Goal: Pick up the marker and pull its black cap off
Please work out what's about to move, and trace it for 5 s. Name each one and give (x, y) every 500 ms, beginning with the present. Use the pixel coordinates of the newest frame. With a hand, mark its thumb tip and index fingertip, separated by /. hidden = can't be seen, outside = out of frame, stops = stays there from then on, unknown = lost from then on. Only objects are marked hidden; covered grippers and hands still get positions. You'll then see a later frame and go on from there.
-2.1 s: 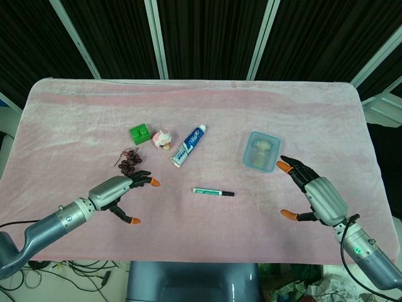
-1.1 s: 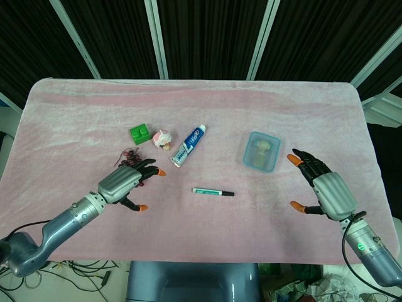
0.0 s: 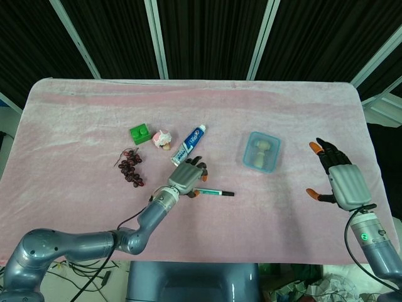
green and white marker: (210, 192) (210, 192) (210, 192) (210, 191) (210, 191) (209, 191) (209, 189) (209, 180) (208, 170) (208, 163) (208, 166)
black marker cap: (228, 194) (228, 194) (228, 194) (228, 194) (228, 195) (227, 197) (226, 194) (227, 184) (229, 171) (229, 163) (229, 167)
left robot hand: (199, 191)/(204, 181) (204, 194)/(208, 185) (205, 194)/(208, 187) (205, 193)/(207, 188) (205, 193)/(207, 188) (205, 192)/(207, 187) (204, 190)/(206, 185) (204, 182)/(205, 177) (205, 173)/(206, 167) (204, 166)/(205, 159) (204, 169)/(205, 163)
right robot hand: (307, 189)/(310, 143) (309, 190)/(312, 143) (309, 190)/(312, 144) (309, 190)/(312, 144) (310, 190)/(314, 144) (310, 190)/(313, 144) (309, 190)/(312, 144) (299, 190)/(301, 144) (278, 190)/(280, 145) (250, 186)/(250, 151) (245, 180)/(245, 149)

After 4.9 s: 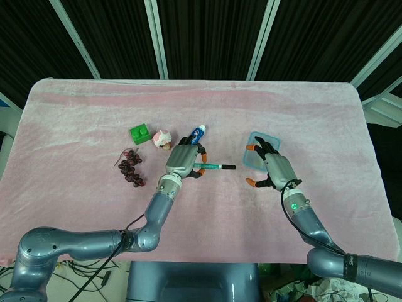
black marker cap: (229, 167) (231, 168) (231, 167) (231, 169) (232, 170) (232, 170) (231, 170) (231, 171) (231, 171) (232, 171) (237, 173)
right robot hand: (246, 179)/(246, 147) (240, 181)/(239, 156) (237, 178)/(237, 163) (236, 176)/(236, 164) (236, 175)/(236, 164) (238, 174)/(238, 166) (238, 174)/(238, 167) (237, 174)/(237, 168) (237, 174)/(237, 169) (238, 174)/(239, 169) (243, 176)/(244, 171)

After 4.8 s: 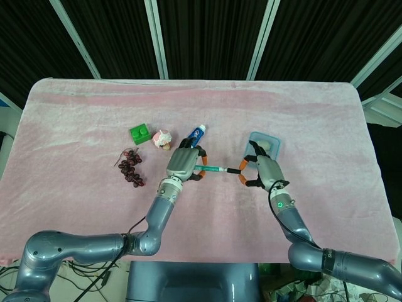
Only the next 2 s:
green and white marker: (209, 169) (202, 172) (195, 177) stops
black marker cap: (234, 171) (242, 175) (247, 181) (251, 184) (251, 184)
left robot hand: (204, 171)/(205, 165) (196, 174)/(198, 169) (190, 178)/(191, 173) (189, 191)/(197, 159) (184, 182)/(193, 148)
right robot hand: (240, 174)/(241, 169) (248, 178)/(248, 173) (253, 184)/(254, 179) (249, 192)/(254, 154) (267, 180)/(274, 138)

